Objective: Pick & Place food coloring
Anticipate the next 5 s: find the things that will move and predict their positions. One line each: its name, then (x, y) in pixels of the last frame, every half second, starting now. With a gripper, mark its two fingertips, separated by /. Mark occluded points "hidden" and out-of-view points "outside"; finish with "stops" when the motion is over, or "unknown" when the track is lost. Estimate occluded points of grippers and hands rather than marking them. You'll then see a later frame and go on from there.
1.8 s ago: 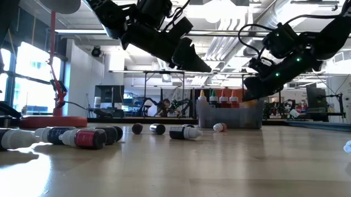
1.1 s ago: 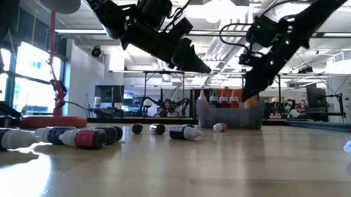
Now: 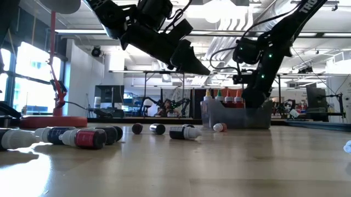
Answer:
robot's left gripper: (204, 73)/(210, 74) (203, 75)/(208, 76) (203, 77)/(207, 78) (202, 78)/(207, 78) (202, 78)/(207, 78) (201, 78)/(206, 79) (181, 80)/(184, 84) (118, 62)/(98, 52) (89, 85)/(53, 74) (65, 138)/(41, 144) (79, 140)/(65, 145)
robot's right gripper: (247, 115)/(247, 115) (245, 108)/(245, 108) (254, 102)/(254, 102) (254, 107)/(254, 107) (253, 117)/(253, 117) (253, 114)/(253, 114) (242, 87)/(242, 87) (216, 46)/(216, 46) (197, 78)/(194, 78) (205, 93)/(202, 91) (211, 96)/(209, 94)

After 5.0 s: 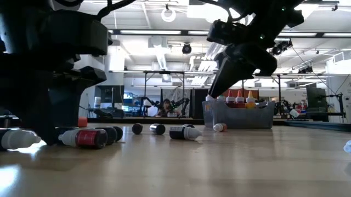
small blue-label bottle: (58, 136) (136, 82) (195, 60) (224, 84) hidden hidden hidden hidden hidden hidden hidden
small black-label bottle: (349, 147) (349, 147) (349, 147) (349, 147) (348, 147) (346, 147) (343, 146) (320, 143) (272, 138) (252, 136) (253, 135)
small purple-label bottle: (102, 135) (108, 135) (111, 135) stops
robot's left gripper: (79, 140)/(65, 145) (118, 99)/(114, 100) (215, 49)/(215, 49) (226, 85)/(228, 85) (232, 74)/(234, 72) outside outside outside outside outside outside
robot's right gripper: (211, 96)/(209, 94) (244, 107)/(239, 108) (305, 119)/(298, 115) (327, 138)/(318, 131) (347, 114)/(328, 112) outside outside outside/(327, 147) (287, 136)/(284, 141) (250, 119)/(251, 127) (228, 58)/(227, 63)

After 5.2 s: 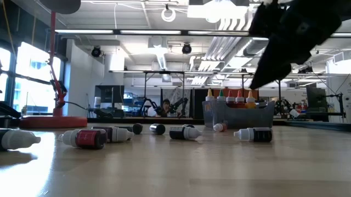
small black-label bottle: (254, 135) (253, 134) (254, 135) (242, 106) (236, 84) (247, 85) (241, 95) hidden hidden hidden hidden
small dark green bottle: (10, 139) (10, 139) (10, 139) (10, 139) (10, 139) (10, 139) (10, 139) (10, 139) (10, 139) (21, 139) (39, 138)
robot's left gripper: outside (153, 8)/(150, 1) (157, 5)/outside (157, 5)/outside (157, 4)/outside (157, 5)/outside (140, 19)/(138, 12) (123, 50)/(120, 43) (72, 93)/(54, 81) (2, 131)/outside (26, 149)/outside
robot's right gripper: (251, 82)/(249, 87) (266, 112)/(257, 113) (264, 140)/(254, 137) (257, 142)/(251, 140) (231, 75)/(231, 72) (243, 90)/(244, 88) (236, 94)/(238, 93) (235, 95)/(240, 95) (222, 83)/(226, 84) (208, 61)/(212, 63) (210, 65)/(213, 66)

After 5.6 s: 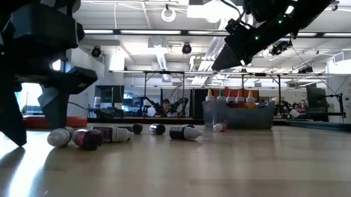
small dark green bottle: (61, 137) (52, 137) (52, 137) (54, 137) (47, 138) (106, 121) (166, 105) (226, 89) hidden hidden hidden
small red-label bottle: (87, 139) (86, 139) (86, 139) (86, 139) (86, 139) (99, 138) (112, 136) (125, 135) stops
robot's left gripper: (63, 138)/(28, 145) (73, 130)/(35, 140) (82, 119)/(41, 130) (73, 131)/(31, 142) (63, 148)/(38, 156) (136, 94)/(129, 98) (208, 57)/(210, 58) (226, 90)/(228, 90) (216, 86)/(221, 86) (167, 35)/(168, 33) (146, 52)/(146, 48)
robot's right gripper: (211, 68)/(214, 69) (211, 68)/(214, 68) (211, 68)/(214, 69) (211, 68)/(214, 69) (211, 68)/(214, 68) (211, 66)/(215, 67) (251, 75)/(255, 76) (274, 83)/(280, 82) (263, 77)/(269, 77) (230, 79)/(229, 81) (223, 104)/(217, 101)

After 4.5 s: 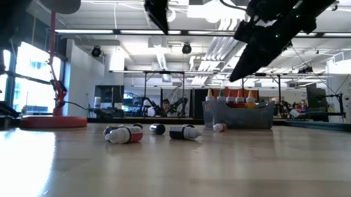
small orange bottle: (220, 127) (220, 127) (220, 127) (220, 127) (219, 127) (226, 91) (238, 95) hidden hidden hidden hidden
small dark brown bottle: (137, 129) (137, 129) (137, 129) (137, 129) (137, 129) (137, 129) (137, 129) (137, 129) (137, 129) (137, 129) (149, 118)
robot's left gripper: (167, 35)/(168, 33) (146, 52)/(146, 48) (146, 79)/(147, 76) (149, 78)/(150, 75) (149, 78)/(150, 75) (150, 77)/(150, 75) (150, 77)/(150, 75) (143, 83)/(145, 80) (130, 111)/(120, 112) (143, 125)/(131, 130) (141, 133)/(130, 138)
robot's right gripper: (230, 79)/(229, 81) (223, 104)/(217, 101) (222, 123)/(215, 119) (224, 129)/(217, 123) (226, 135)/(221, 133) (221, 93)/(220, 92) (240, 94)/(241, 92) (234, 90)/(236, 87) (218, 73)/(218, 73) (219, 67)/(219, 69) (219, 67)/(219, 69)

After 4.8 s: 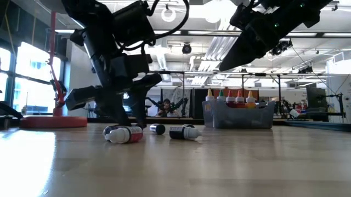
small dark brown bottle: (137, 129) (172, 97) (207, 65) (227, 65) (229, 91) hidden hidden hidden hidden hidden hidden
small dark bottle: (157, 129) (165, 129) (173, 130) (177, 130) stops
small black-label bottle: (185, 133) (185, 133) (185, 133) (185, 133) (185, 133) (185, 133) (185, 133) (185, 133) (187, 133) (202, 114) (217, 94)
robot's left gripper: (142, 132)/(131, 138) (141, 133)/(138, 134) (207, 64)/(206, 67) (230, 74)/(231, 76) (224, 85)/(227, 90) (201, 44)/(200, 46) (173, 47)/(170, 47) (166, 49)/(162, 49) (168, 47)/(165, 46) stops
robot's right gripper: (220, 67)/(219, 69) (220, 66)/(219, 69) (276, 102)/(276, 106) (293, 120)/(292, 124) (293, 117)/(290, 122) (254, 74)/(251, 79) (180, 98)/(183, 99) (158, 118)/(164, 115) (183, 139)/(189, 134) (187, 141)/(189, 138) (232, 80)/(233, 78)

